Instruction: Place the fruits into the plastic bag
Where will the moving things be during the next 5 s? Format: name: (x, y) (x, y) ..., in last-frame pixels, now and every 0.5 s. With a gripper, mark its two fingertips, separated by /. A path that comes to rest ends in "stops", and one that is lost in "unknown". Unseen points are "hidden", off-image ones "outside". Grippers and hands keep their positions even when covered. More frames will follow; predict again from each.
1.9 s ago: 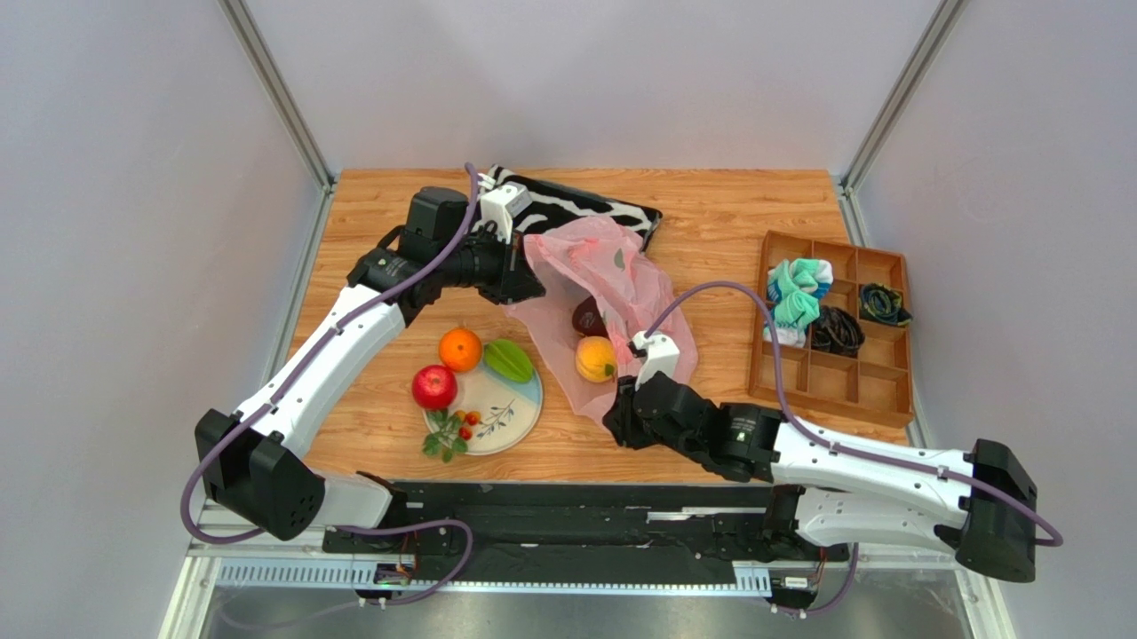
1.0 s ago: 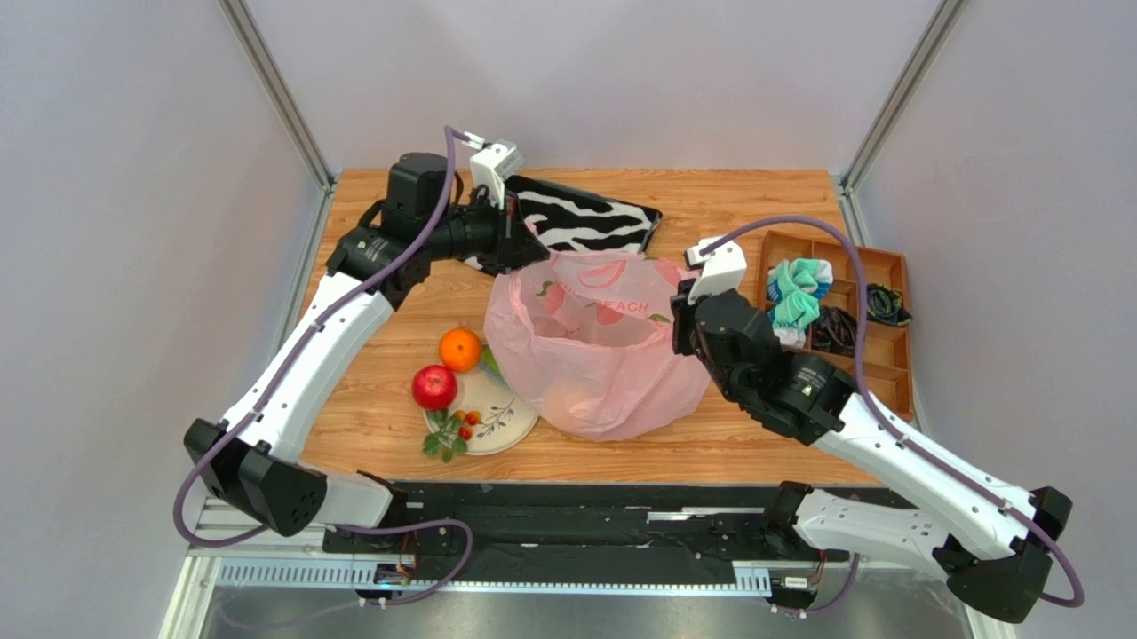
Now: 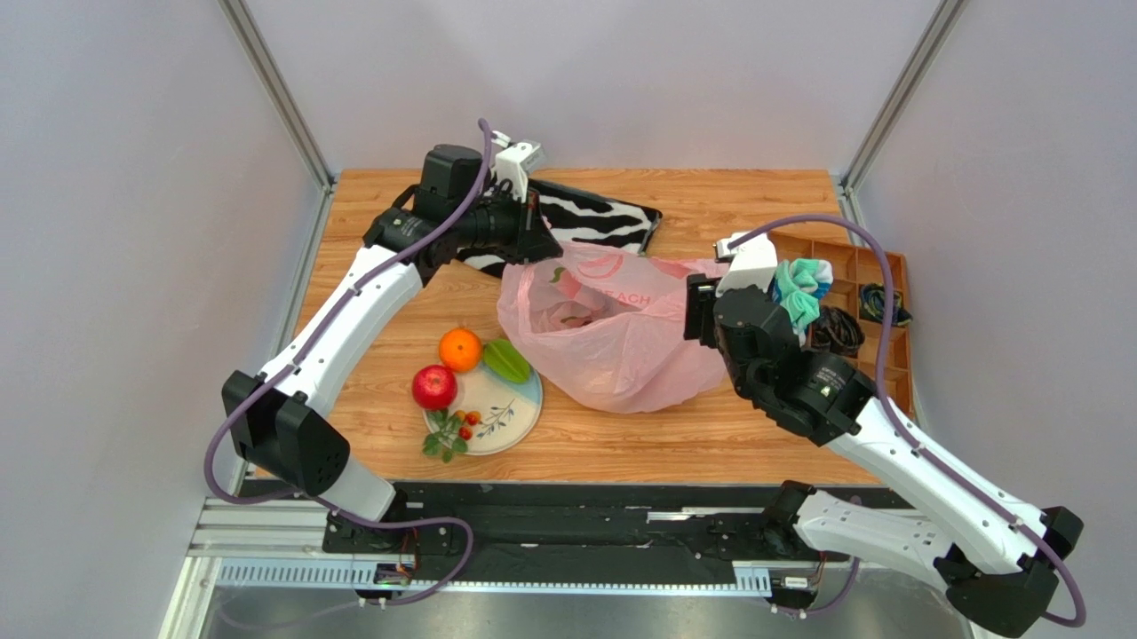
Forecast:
green starfruit: (508, 360) (508, 360) (508, 360) hidden hidden hidden hidden hidden hidden (540, 348) (608, 275)
dark purple fruit: (577, 327) (591, 327) (592, 327) (592, 327) (596, 325) stops
robot's right gripper: (693, 297)/(731, 293) (647, 322)/(689, 294) (512, 410)/(537, 366) (470, 419)/(495, 381) (491, 386)/(520, 353) (495, 377)/(522, 346) (499, 379)/(522, 353) (503, 377)/(522, 356) (511, 413)/(528, 388) (539, 378)/(562, 349) (605, 305)/(635, 283)

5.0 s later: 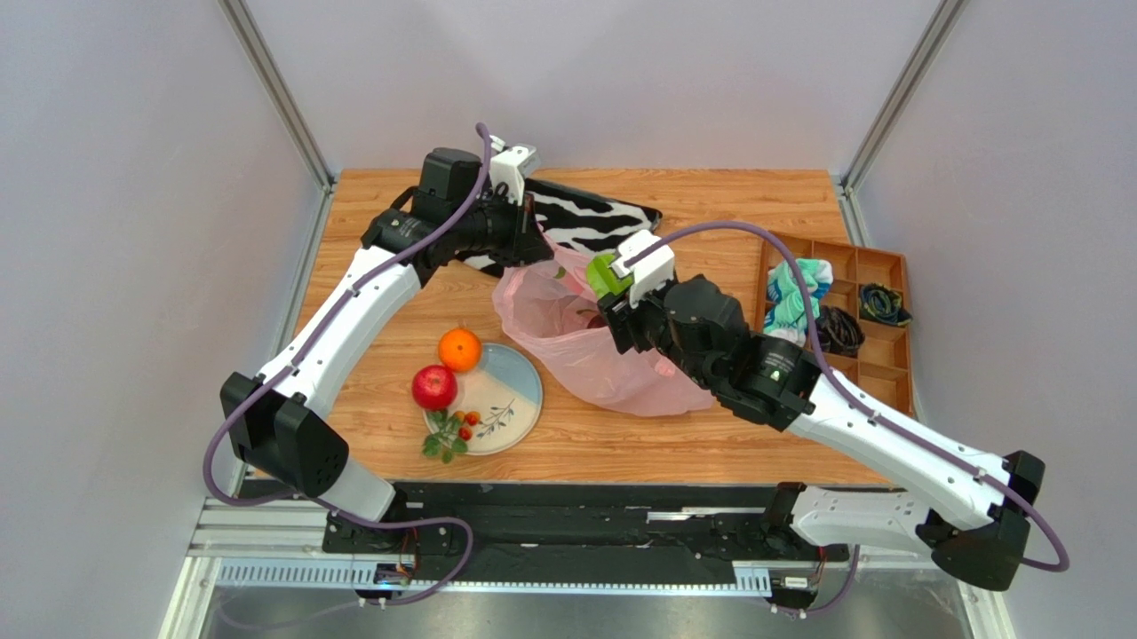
green starfruit: (609, 275) (572, 284) hidden hidden hidden (616, 348) (627, 340) (622, 342) hidden (625, 339) hidden
robot's right gripper: (603, 307)/(633, 285) (577, 322)/(602, 298) (568, 307)/(592, 287) (594, 339)/(619, 320) (618, 353)/(646, 336) (612, 355)/(650, 333) (579, 330)/(616, 308) (601, 323)/(632, 291) (615, 391)/(635, 360) (591, 391)/(613, 365) (587, 351)/(609, 339)

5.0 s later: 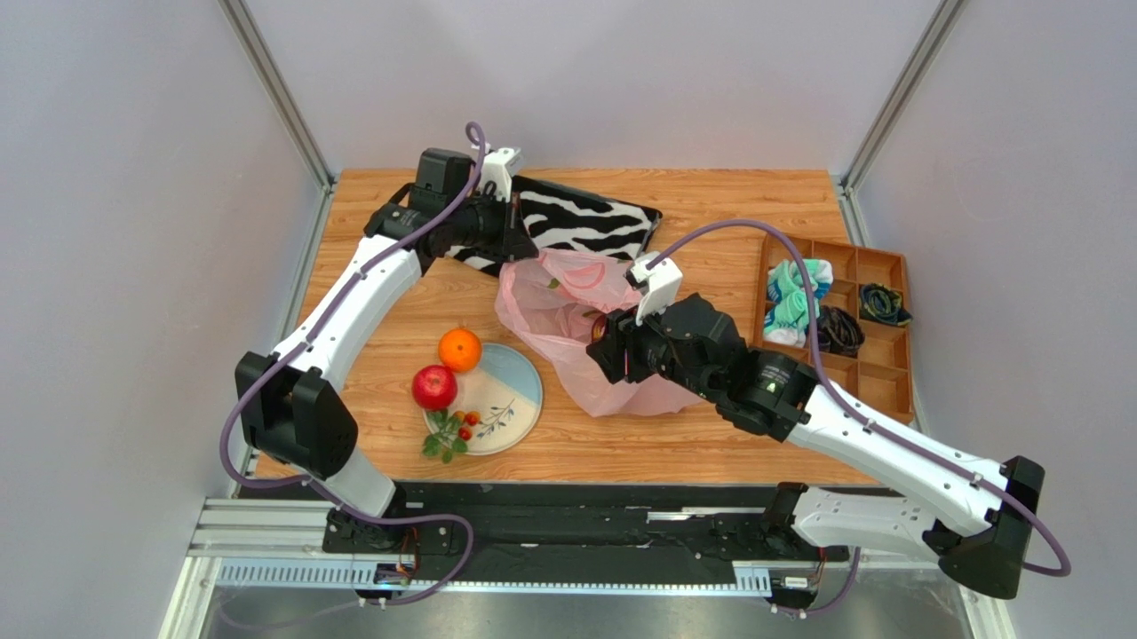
orange: (458, 350) (458, 350) (458, 350) (458, 350) (458, 350) (458, 350) (459, 350) (460, 351) (461, 343) (454, 305) (426, 264)
robot's left gripper: (537, 252)/(537, 252) (515, 244)/(540, 253) (470, 252)/(510, 265) (418, 284)/(463, 296) (411, 318)/(453, 314) (433, 337)/(478, 339) (436, 345)/(481, 344) (439, 350)/(482, 349) (442, 350)/(482, 348) (437, 331)/(477, 327) (392, 275)/(438, 268)
robot's right gripper: (589, 348)/(611, 336) (619, 323)/(619, 323) (624, 317)/(624, 317) (629, 314)/(629, 314) (637, 315)/(637, 315) stops

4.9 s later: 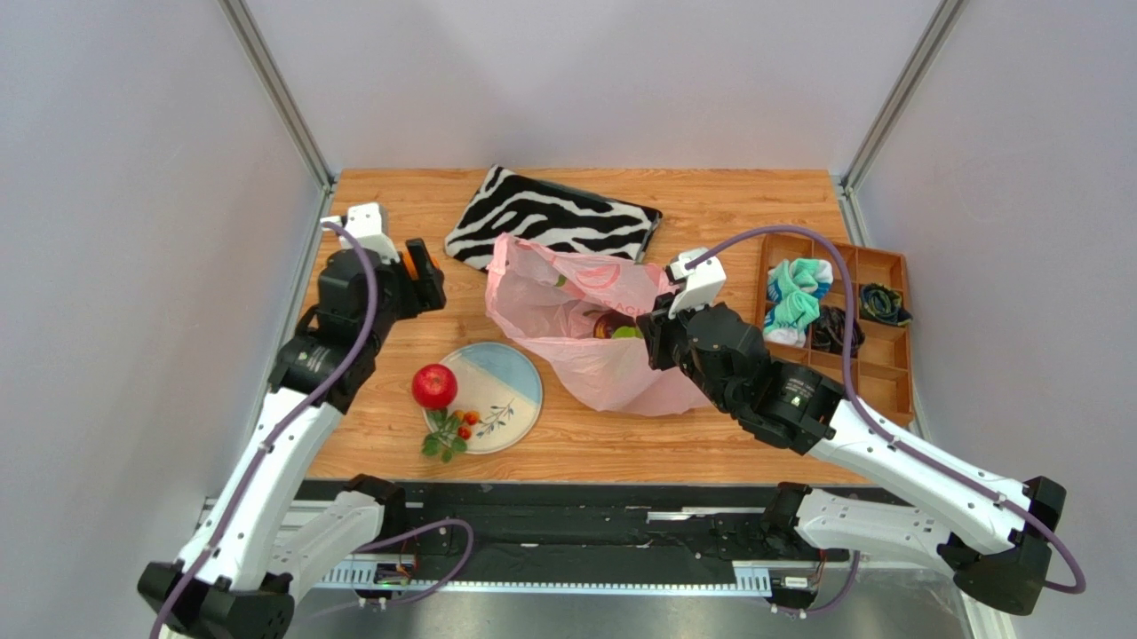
orange: (414, 266) (529, 245) (589, 284) (576, 302) (594, 309) (597, 314) (572, 330) stops
robot's left gripper: (394, 281)/(439, 273) (501, 237)/(549, 257) (571, 284)/(610, 307) (558, 303)/(596, 320) (579, 325)/(614, 339) (577, 324)/(617, 341) (586, 314)/(622, 338) (591, 271)/(623, 307) (533, 216)/(578, 239) (411, 272)/(459, 261) (396, 347)/(442, 326)

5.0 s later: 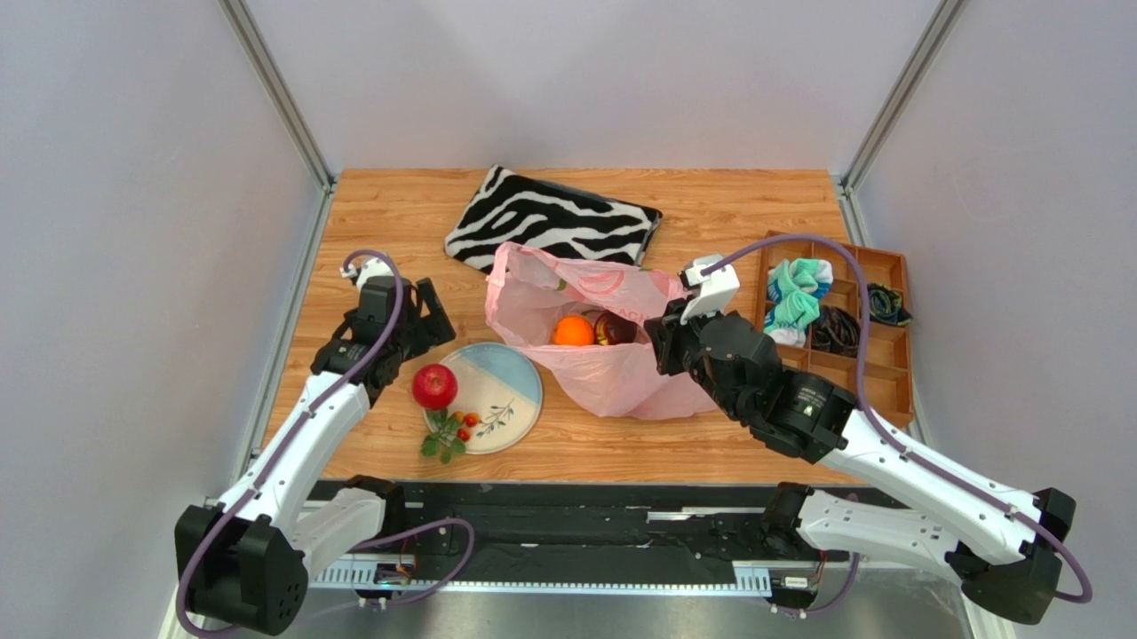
red apple: (433, 387) (433, 387) (437, 389) (437, 388) (432, 380) (423, 337) (443, 233) (572, 242) (592, 287) (574, 293) (594, 310)
robot's left gripper: (397, 343)/(443, 323) (404, 380)/(448, 358) (414, 396)/(455, 373) (422, 400)/(458, 379) (415, 395)/(452, 373) (408, 364)/(447, 345) (426, 245)/(467, 237) (570, 232)/(610, 249) (579, 293)/(615, 310) (560, 305)/(598, 318) (575, 327)/(612, 339)

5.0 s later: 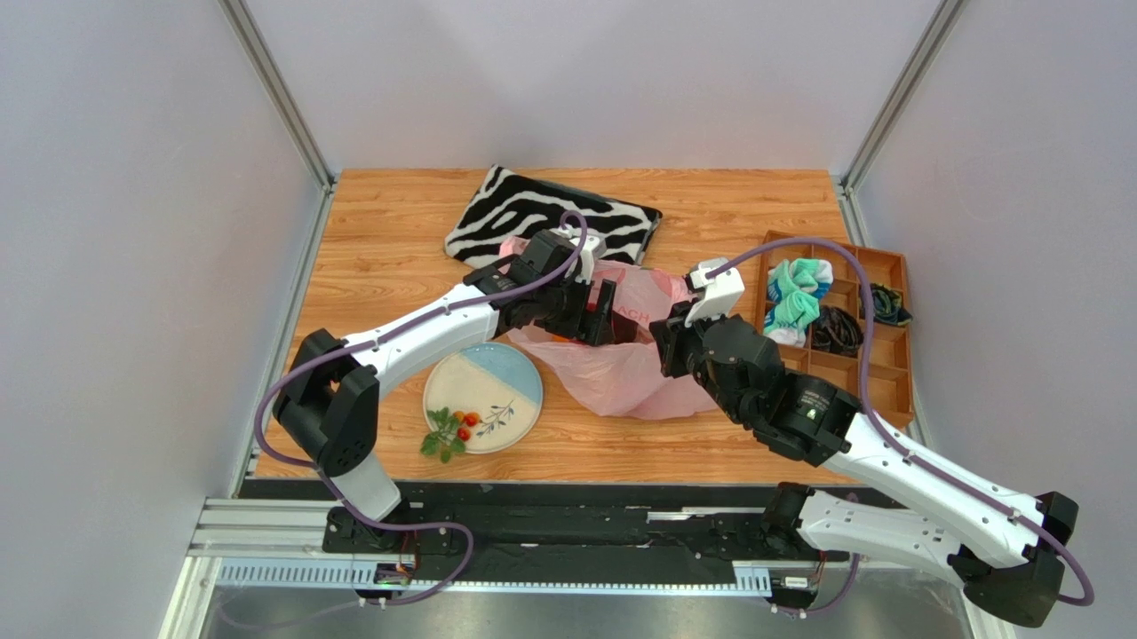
red apple: (595, 311) (616, 330) stops
robot's left gripper: (575, 327)/(612, 339) (573, 324)/(614, 336) (584, 319)/(622, 335) (601, 294)/(634, 318) (586, 222)/(627, 246) (453, 196)/(505, 197) (400, 320)/(445, 301) (410, 389)/(451, 366) (425, 416)/(457, 397) (442, 420)/(455, 412) (455, 420)/(455, 420)

